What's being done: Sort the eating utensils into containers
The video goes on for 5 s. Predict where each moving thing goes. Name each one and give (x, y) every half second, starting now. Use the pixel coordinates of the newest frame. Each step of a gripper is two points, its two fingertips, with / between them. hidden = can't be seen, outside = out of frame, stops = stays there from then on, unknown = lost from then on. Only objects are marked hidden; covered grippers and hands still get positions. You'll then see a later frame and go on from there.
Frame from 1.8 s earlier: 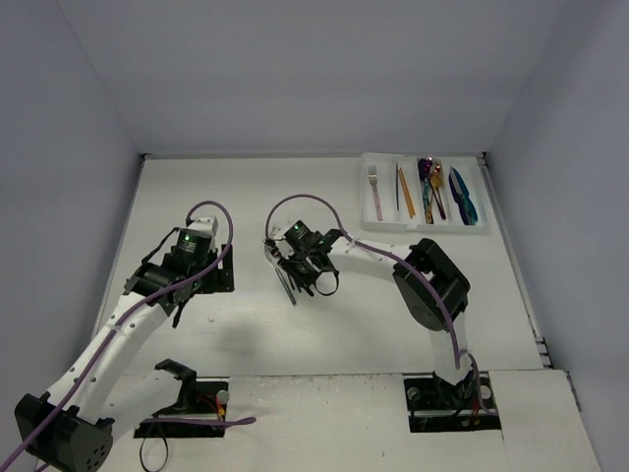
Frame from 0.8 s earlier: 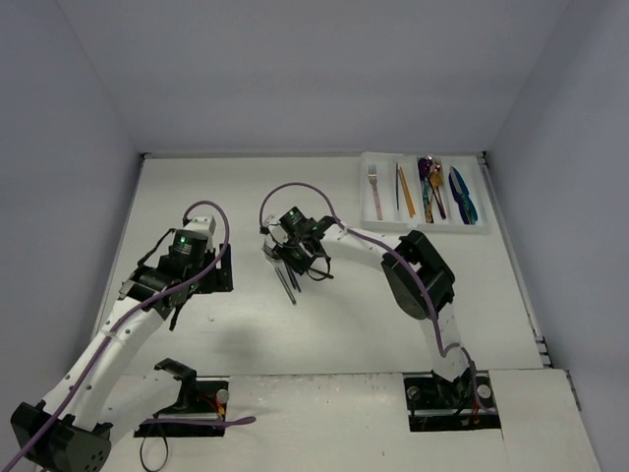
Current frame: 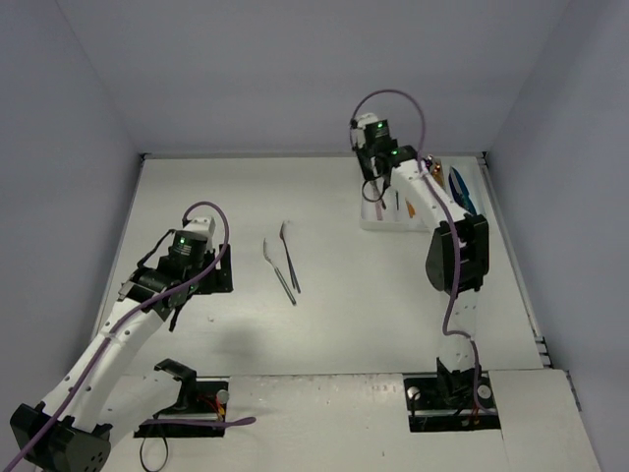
black fork: (374, 182) (379, 181) (368, 193) (368, 193) (368, 193) (368, 193) (368, 193) (373, 192) stops
silver fork with teal handle: (279, 271) (279, 271) (279, 271) (279, 271) (279, 271) (316, 218) (362, 193) (378, 190) stops
robot's left gripper: (197, 280)/(228, 279) (197, 280)/(229, 279) (196, 281)/(227, 280) (190, 281)/(222, 279) (189, 284)/(221, 281) (189, 284)/(221, 282) (192, 285)/(224, 283) (222, 267)/(251, 263) (259, 226)/(281, 222) (273, 228)/(285, 229) (277, 228)/(281, 228)
robot's right gripper: (367, 174)/(369, 173) (373, 189)/(377, 188) (344, 177)/(357, 174) (280, 266)/(291, 259) (276, 279)/(279, 277) (304, 230)/(307, 228) (366, 186)/(370, 185) (377, 182)/(387, 182) (366, 218)/(378, 216) (368, 236)/(379, 235) (369, 241)/(380, 240)

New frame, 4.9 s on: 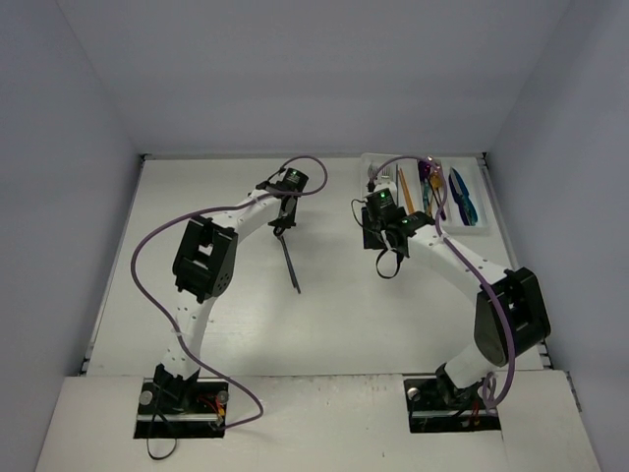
purple fork: (287, 255) (290, 242) (293, 223) (308, 231) (314, 219) (336, 211) (383, 192) stops
robot's left gripper: (277, 226)/(281, 227) (276, 226)/(279, 227) (279, 187)/(282, 187) (291, 193)/(294, 193) (293, 184)/(295, 184) (268, 193)/(296, 192) (220, 245)/(253, 243) (205, 271)/(238, 268) (200, 275)/(234, 273) (194, 279)/(228, 277) (191, 281)/(225, 279)
robot's right gripper: (369, 241)/(380, 240) (359, 243)/(370, 242) (312, 221)/(329, 217) (292, 219)/(306, 215) (294, 224)/(296, 224) (322, 210)/(324, 209) (382, 182)/(384, 181) (375, 182)/(387, 181) (303, 229)/(314, 223) (302, 269)/(312, 263) (303, 270)/(305, 269)

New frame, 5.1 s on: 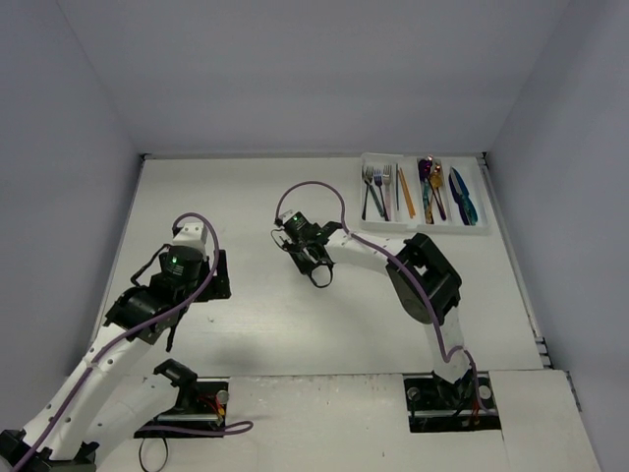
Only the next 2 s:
dark blue chopstick: (301, 260) (334, 204) (372, 194) (403, 186) (403, 187)
robot's left gripper: (191, 281)/(225, 279) (190, 280)/(224, 279) (185, 278)/(220, 277) (180, 270)/(216, 268) (159, 261)/(199, 258)
robot's right gripper: (303, 269)/(305, 268) (337, 207)/(339, 207) (401, 178)/(403, 178) (401, 183)/(424, 184) (444, 187)/(489, 196)

